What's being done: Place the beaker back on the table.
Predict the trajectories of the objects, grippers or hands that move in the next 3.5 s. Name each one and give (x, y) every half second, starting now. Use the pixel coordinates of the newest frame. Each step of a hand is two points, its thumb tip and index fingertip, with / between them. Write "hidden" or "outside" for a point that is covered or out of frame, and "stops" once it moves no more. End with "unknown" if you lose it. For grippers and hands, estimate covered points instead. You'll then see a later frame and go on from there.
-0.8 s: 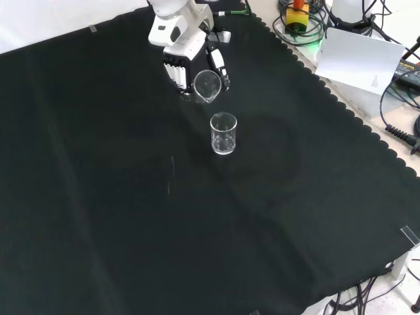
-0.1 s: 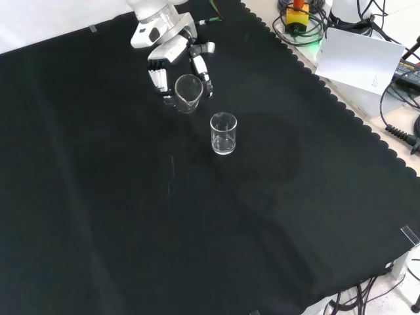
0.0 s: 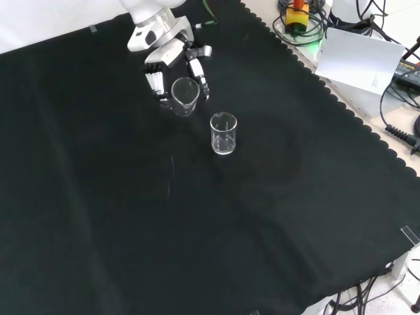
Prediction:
clear glass beaker: (184, 97) (174, 115) (165, 131) (164, 135) (163, 140) (159, 141) stops
robot hand: (206, 98)/(170, 108) (195, 116)/(159, 125) (186, 131)/(150, 141) (185, 135)/(150, 145) (184, 140)/(150, 150) (182, 138)/(138, 150) (189, 126)/(130, 141) (191, 116)/(129, 128)

